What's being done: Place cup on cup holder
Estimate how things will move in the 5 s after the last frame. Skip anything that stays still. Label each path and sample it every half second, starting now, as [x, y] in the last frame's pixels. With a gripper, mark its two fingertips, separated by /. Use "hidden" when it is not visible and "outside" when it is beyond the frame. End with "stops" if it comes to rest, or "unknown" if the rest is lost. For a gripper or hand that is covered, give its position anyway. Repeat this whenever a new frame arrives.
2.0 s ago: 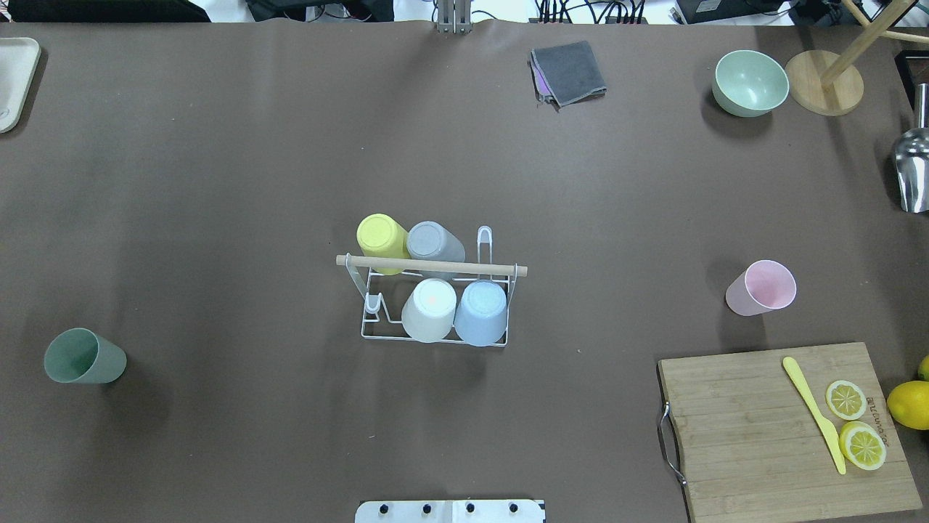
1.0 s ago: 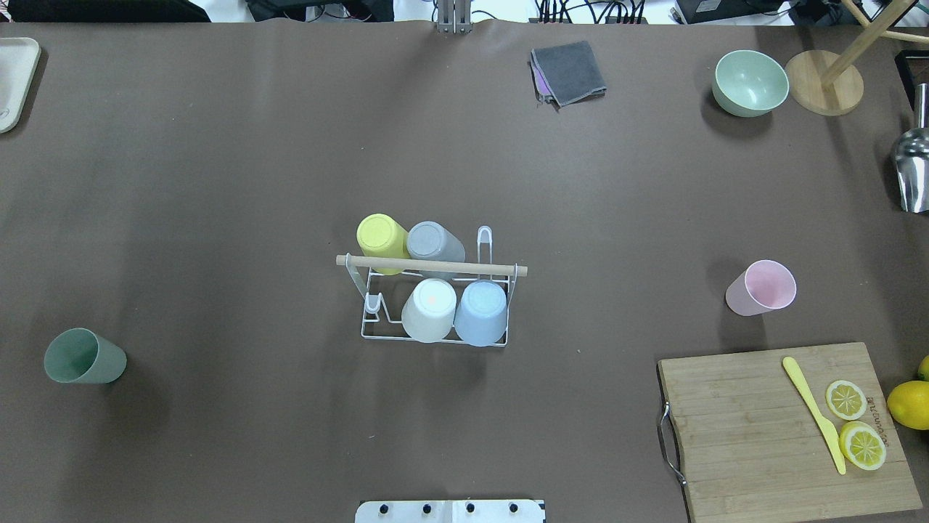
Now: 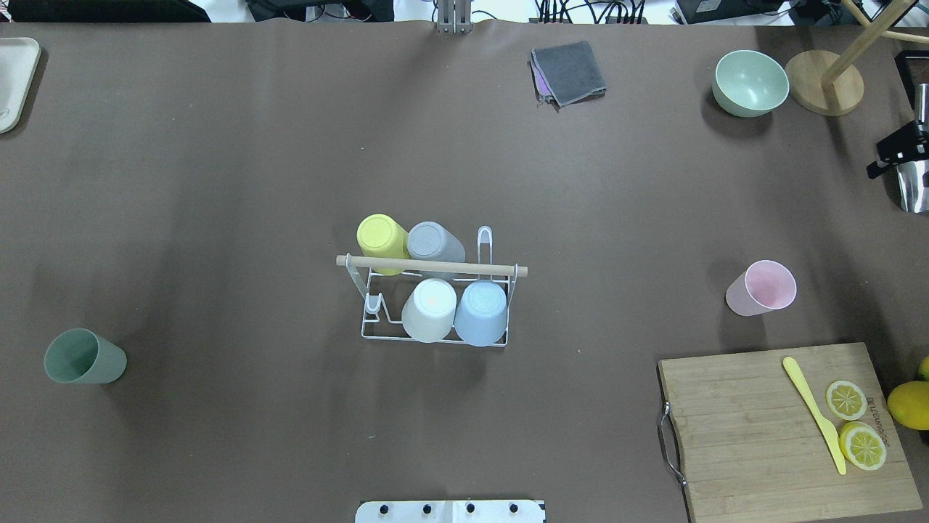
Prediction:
robot's left gripper: outside outside/[2, 100] outside/[35, 66] [6, 105]/[74, 104] [52, 147]/[118, 149] [69, 175]/[130, 188] [73, 205]/[130, 225] [89, 242]/[144, 267] [92, 275]/[143, 302] [87, 292]/[137, 322] [94, 303]/[142, 335]
robot's right gripper: [836, 175]/[884, 182] [767, 170]/[816, 175] [742, 177]/[794, 182] [750, 198]/[802, 203] [757, 215]/[809, 221] [731, 231]/[781, 237] [717, 235]/[767, 240] [721, 244]/[771, 248] [720, 260]/[770, 263] [720, 278]/[770, 280] [729, 291]/[778, 292]

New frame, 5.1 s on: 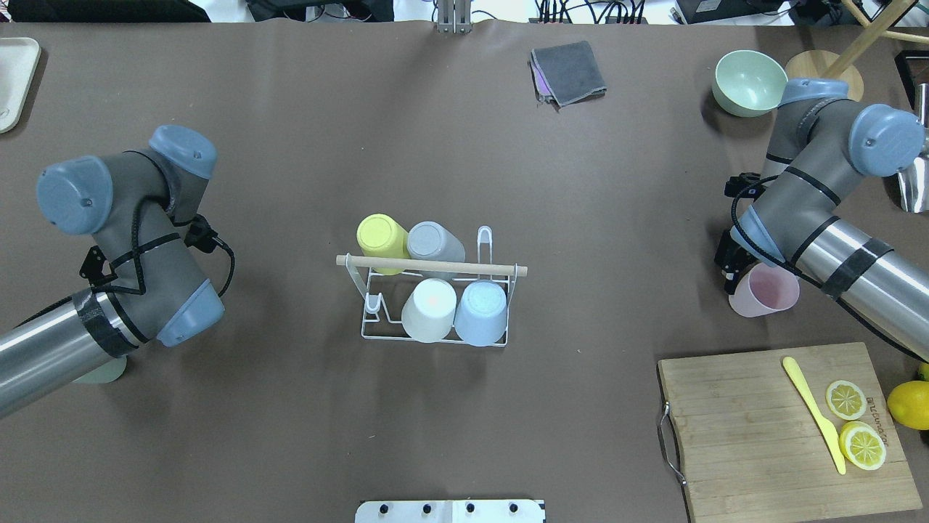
green cup: [84, 357] hidden hidden hidden hidden hidden hidden hidden hidden hidden [87, 142]
pink cup: [765, 289] [764, 290] [764, 290] [762, 292] [763, 291] [783, 257] [799, 217] [799, 200] [799, 185] [803, 161] [806, 138]
robot's left gripper: [96, 306]/[144, 339] [92, 320]/[139, 353] [83, 331]/[130, 364] [76, 341]/[122, 375] [73, 347]/[119, 381] [77, 360]/[113, 385] [78, 355]/[113, 379] [72, 334]/[110, 356] [56, 269]/[98, 287] [58, 198]/[102, 213] [77, 137]/[123, 146]
robot's right gripper: [729, 292]/[778, 293] [727, 294]/[774, 296] [727, 298]/[770, 300] [728, 302]/[766, 305] [727, 295]/[764, 299] [746, 265]/[780, 269] [763, 213]/[795, 220] [758, 200]/[785, 208] [755, 179]/[771, 190] [770, 148]/[770, 163] [790, 121]/[766, 132]

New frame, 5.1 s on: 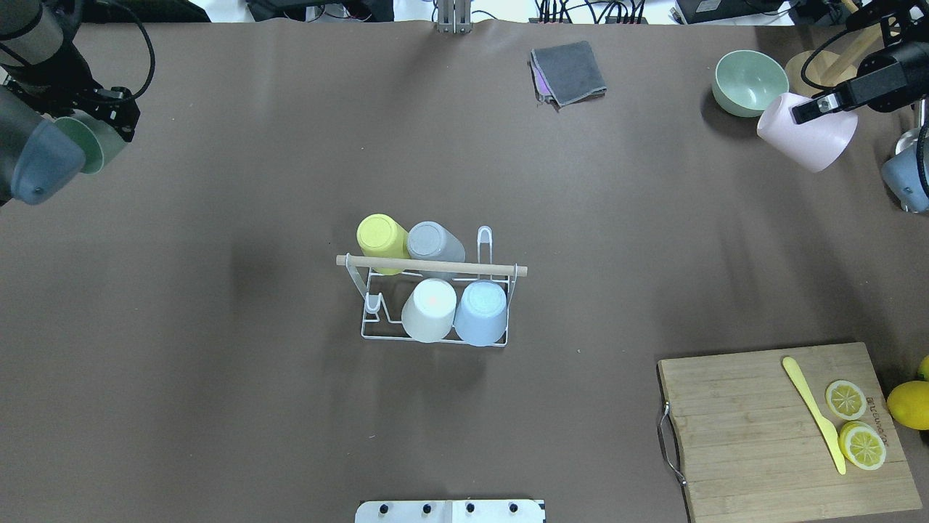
green cup: [87, 142] [102, 79] [126, 23] [166, 0] [211, 21] [271, 89] [329, 157] [343, 210] [346, 232] [349, 242] [359, 252]
pink cup: [807, 132] [778, 105] [742, 78] [694, 74] [651, 97] [600, 120] [550, 143] [536, 156] [516, 185] [501, 202] [491, 214]
robot's left gripper: [84, 124]/[130, 132] [103, 53]/[148, 53] outside outside outside [270, 47]/[305, 45] [315, 131]/[351, 138] [331, 188]/[368, 198] [332, 211]/[367, 221] [339, 224]/[374, 233] [350, 230]/[385, 240]
robot's right gripper: [791, 117]/[763, 126] [769, 95]/[728, 94] [744, 63]/[698, 49] [705, 66]/[662, 42] [649, 105]/[610, 79] [589, 137]/[552, 109] [557, 148]/[522, 116] [543, 167]/[512, 128] [518, 203]/[490, 163] [500, 224]/[472, 184] [496, 229]/[468, 189]

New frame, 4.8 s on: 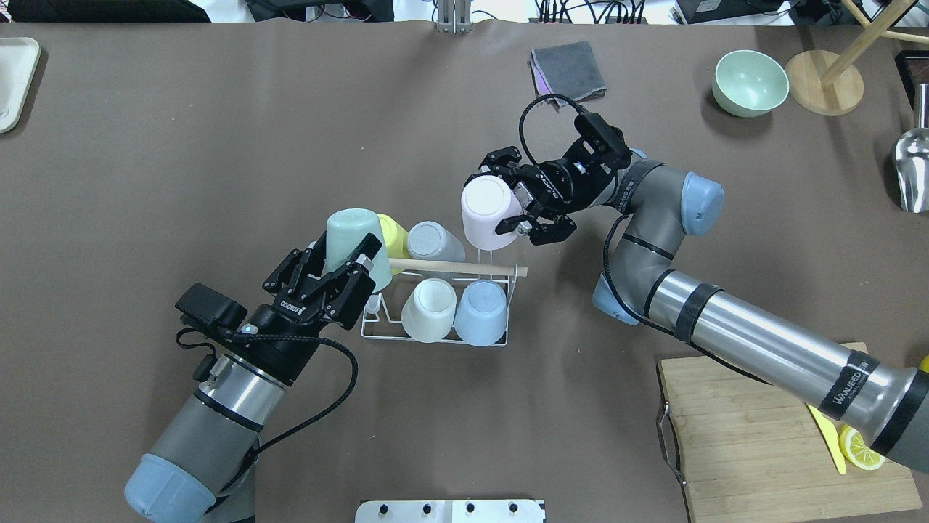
green cup: [357, 251] [362, 254] [362, 256] [361, 257] [358, 267] [358, 290] [361, 297] stops
pink cup: [492, 214] [490, 216] [482, 228] [476, 239] [482, 242] stops
robot's left gripper: [346, 229]/[382, 238] [350, 231]/[385, 240] [347, 234]/[381, 243] [346, 236]/[380, 245] [342, 237]/[376, 244] [329, 239]/[373, 249] [323, 233]/[370, 242] [292, 178]/[346, 188] [267, 152]/[325, 168] [235, 140]/[287, 162] [173, 103]/[223, 124]
robot's right gripper: [496, 228]/[468, 188] [495, 231]/[467, 190] [500, 233]/[462, 179] [522, 208]/[485, 152] [588, 160]/[548, 111] [642, 116]/[593, 86] [647, 98]/[598, 88] [637, 106]/[596, 105] [693, 126]/[656, 137] [760, 207]/[733, 217] [828, 284]/[811, 291]

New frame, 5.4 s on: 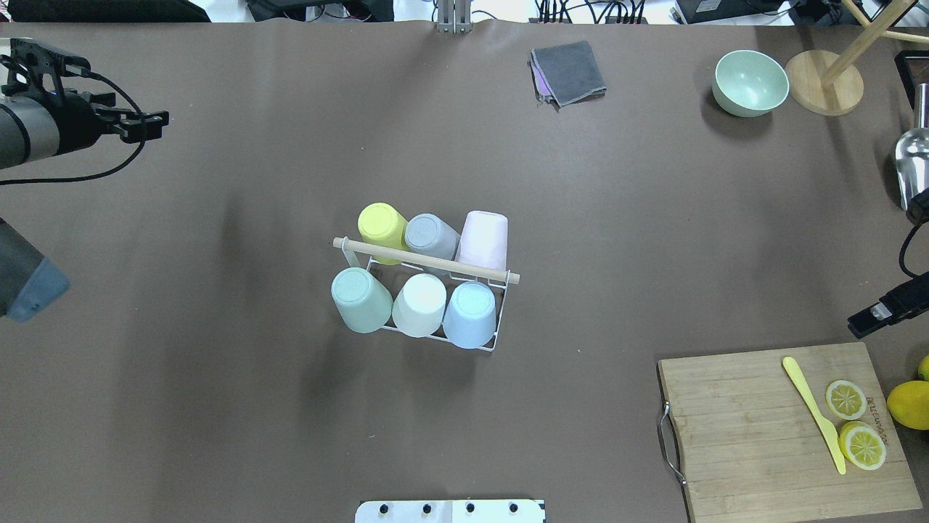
robot's left gripper: [115, 96]/[166, 115] [51, 99]/[104, 113] outside/[45, 109] outside outside outside outside outside outside outside outside
robot's right gripper: [850, 328]/[850, 332] [878, 342]/[895, 351] [905, 346]/outside outside outside outside outside outside outside stops

